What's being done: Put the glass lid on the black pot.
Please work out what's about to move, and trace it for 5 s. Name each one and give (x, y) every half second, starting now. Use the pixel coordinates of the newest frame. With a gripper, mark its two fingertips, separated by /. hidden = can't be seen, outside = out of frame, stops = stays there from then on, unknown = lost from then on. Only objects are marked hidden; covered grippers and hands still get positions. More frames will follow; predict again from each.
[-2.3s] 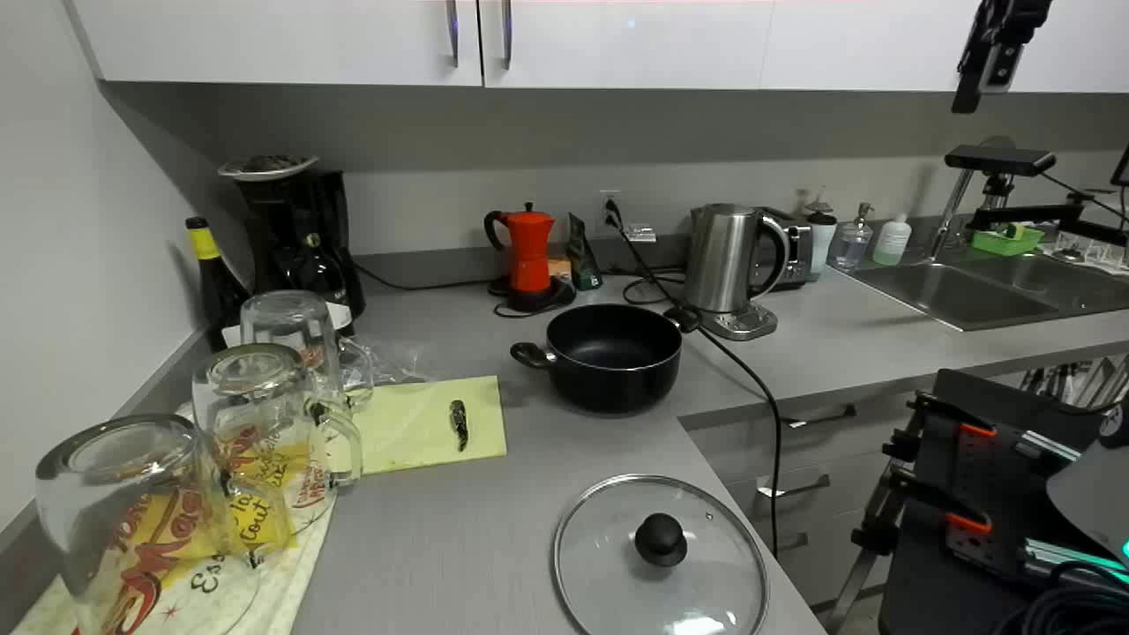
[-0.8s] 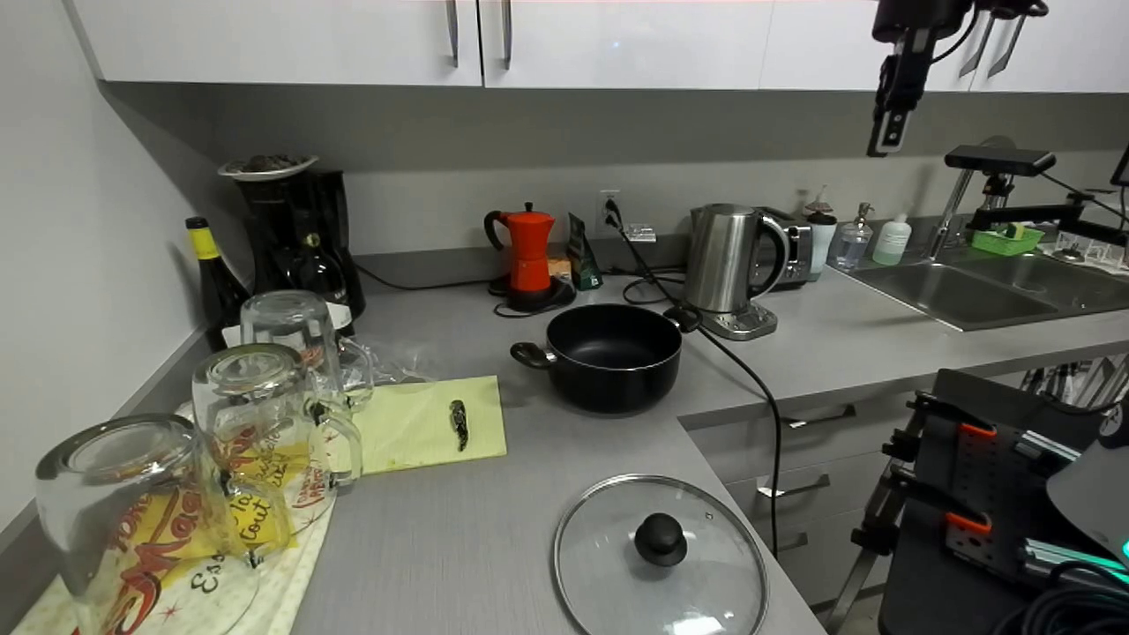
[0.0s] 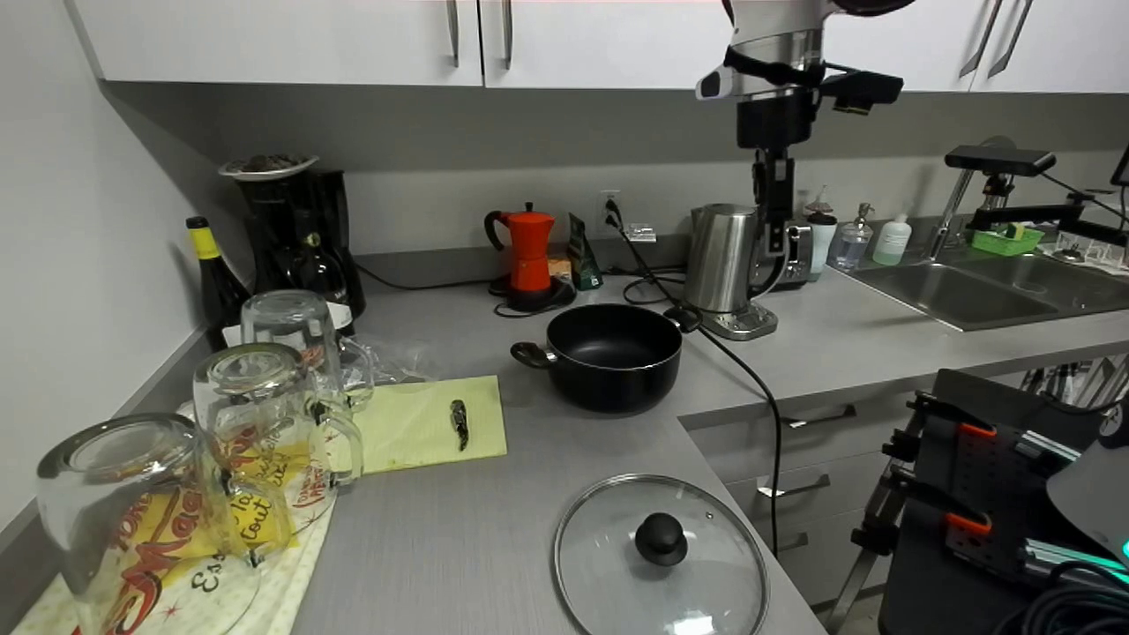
gripper: (765, 233)/(773, 253) (751, 240)/(759, 263) (720, 270)/(731, 297) (692, 336)/(714, 375) (674, 397)/(703, 443) (653, 444)/(681, 489) (637, 490)/(664, 538) (636, 511)/(661, 562) (642, 515)/(664, 569) (654, 501)/(672, 555) (660, 511)/(670, 544)

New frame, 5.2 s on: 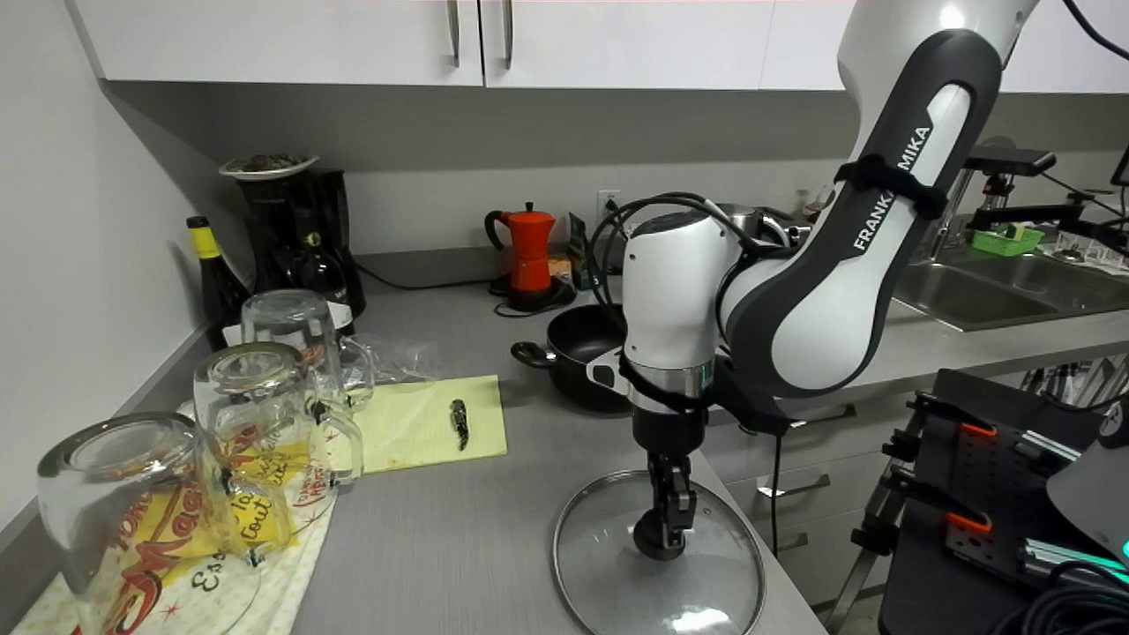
glass lid with black knob: (658, 556) (661, 548) (663, 514) (664, 461) (664, 404) (665, 347) (661, 329) (655, 322) (648, 319) (641, 316) (633, 314)
gripper: (660, 513)/(669, 543) (660, 510)/(669, 540) (666, 473)/(677, 504) (669, 401)/(671, 423) (671, 342)/(666, 355) (678, 309)/(671, 318) (676, 291)/(667, 297) (668, 292)/(658, 298) (671, 307)/(662, 313) (664, 304)/(654, 310) (645, 290)/(634, 294)

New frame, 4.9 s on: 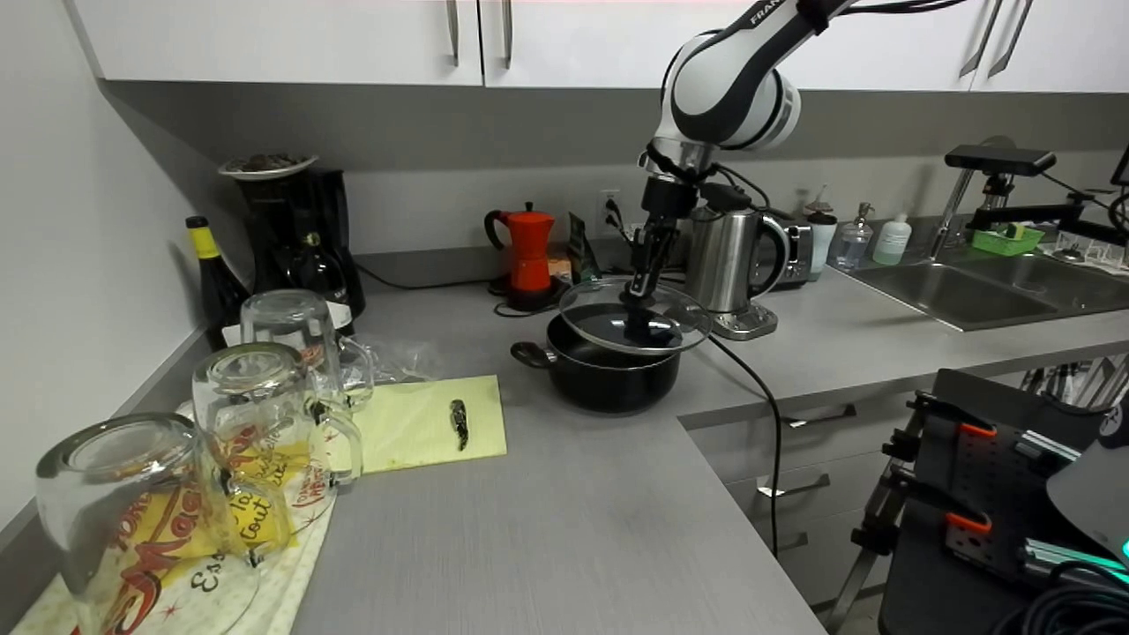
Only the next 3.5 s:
glass lid with black knob: (635, 314) (616, 315) (613, 322) (614, 329) (614, 331) (614, 330) stops
gripper: (648, 290)/(637, 295) (628, 291)/(617, 295) (619, 301)/(608, 306) (624, 307)/(613, 312) (625, 307)/(614, 311) (625, 306)/(614, 309) (621, 307)/(608, 310) (613, 302)/(597, 306)

